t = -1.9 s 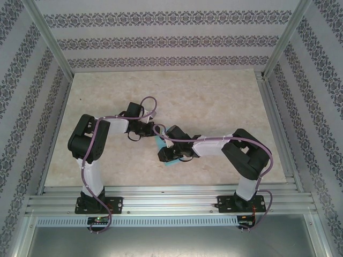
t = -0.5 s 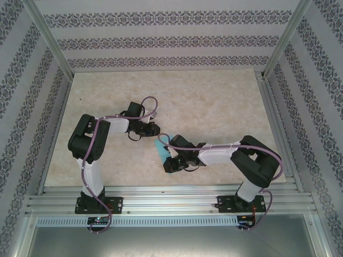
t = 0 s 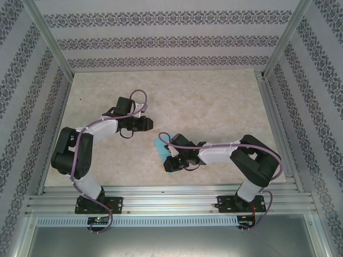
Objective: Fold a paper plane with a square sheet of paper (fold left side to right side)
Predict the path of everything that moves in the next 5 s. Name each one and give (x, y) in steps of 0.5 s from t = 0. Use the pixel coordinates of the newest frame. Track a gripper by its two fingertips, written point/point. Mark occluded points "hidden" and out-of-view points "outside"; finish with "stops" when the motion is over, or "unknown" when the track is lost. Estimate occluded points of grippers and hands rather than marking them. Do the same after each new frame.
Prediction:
light blue paper sheet: (168, 153) (168, 153) (168, 153) (169, 153) (170, 148) (167, 138) (164, 138) stops
robot's left gripper: (150, 127)/(154, 127) (151, 143)/(156, 140) (155, 140)/(159, 138) (158, 141)/(159, 140) (159, 136)/(159, 136) (150, 127)/(150, 127) (147, 131)/(148, 130) stops
robot's right gripper: (165, 170)/(167, 169) (166, 169)/(167, 169) (165, 169)/(167, 169) (165, 169)/(167, 169) (167, 152)/(169, 152) (161, 138)/(162, 139) (151, 139)/(152, 140) (150, 140)/(151, 140) (154, 144)/(154, 144) (159, 148)/(159, 148) (166, 152)/(167, 152)

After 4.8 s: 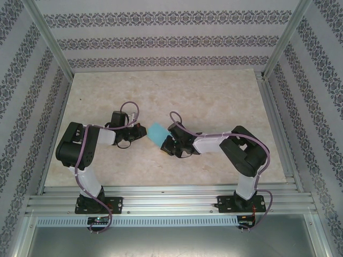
robot's left gripper: (147, 133)/(147, 133) (147, 133)/(147, 133) (147, 133)/(148, 133) (147, 133)/(148, 133) (147, 133)/(148, 133) (147, 133)/(148, 133) (147, 133)/(148, 132) (138, 119)/(145, 117) (153, 135)/(157, 134) stops
robot's right gripper: (163, 151)/(163, 151) (171, 154)/(171, 154) (173, 147)/(174, 147) (165, 151)/(165, 151) (166, 153)/(167, 153) (169, 157)/(170, 157) (176, 157)/(180, 159) (182, 140)/(191, 142) (177, 145)/(187, 147) (175, 142)/(184, 144) (174, 144)/(183, 146)

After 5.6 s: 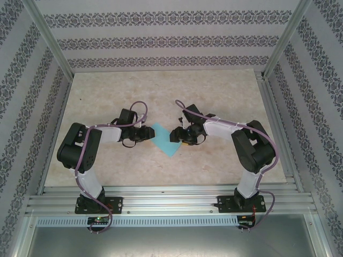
robot's left gripper: (152, 137)/(155, 136) (152, 137)/(155, 136) (152, 137)/(155, 136) (152, 137)/(155, 136) (152, 137)/(156, 136) (155, 133)/(158, 131) (160, 131)/(164, 128) (164, 135)/(167, 132) (165, 135)/(165, 135) stops
robot's right gripper: (171, 142)/(180, 144) (170, 141)/(180, 143) (167, 141)/(176, 143) (165, 138)/(173, 140) (160, 142)/(168, 143) (161, 144)/(169, 145) (161, 144)/(169, 145) (161, 144)/(169, 146) (161, 144)/(169, 146) (168, 138)/(176, 139) (170, 143)/(177, 144)

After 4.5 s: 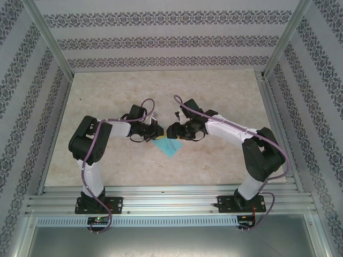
robot's left gripper: (166, 136)/(166, 136) (165, 135)/(165, 135) (164, 135)/(164, 135) (157, 133)/(160, 131) (158, 148)/(161, 146) (162, 149)/(164, 147) (164, 147)/(164, 147) (161, 147)/(161, 147) stops
robot's right gripper: (168, 138)/(177, 139) (170, 143)/(177, 144) (168, 147)/(173, 148) (166, 146)/(171, 147) (166, 146)/(171, 147) (166, 146)/(171, 147) (166, 146)/(171, 147) (169, 144)/(174, 146) (173, 149)/(176, 150) stops

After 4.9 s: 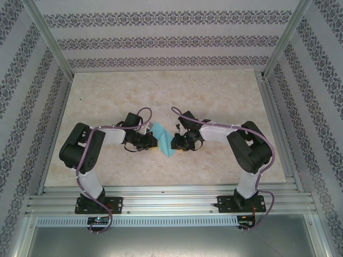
robot's right gripper: (172, 149)/(176, 150) (172, 149)/(176, 150) (172, 149)/(176, 150) (172, 149)/(176, 150) (171, 147)/(174, 148) (161, 149)/(163, 150) (162, 152)/(164, 152) stops

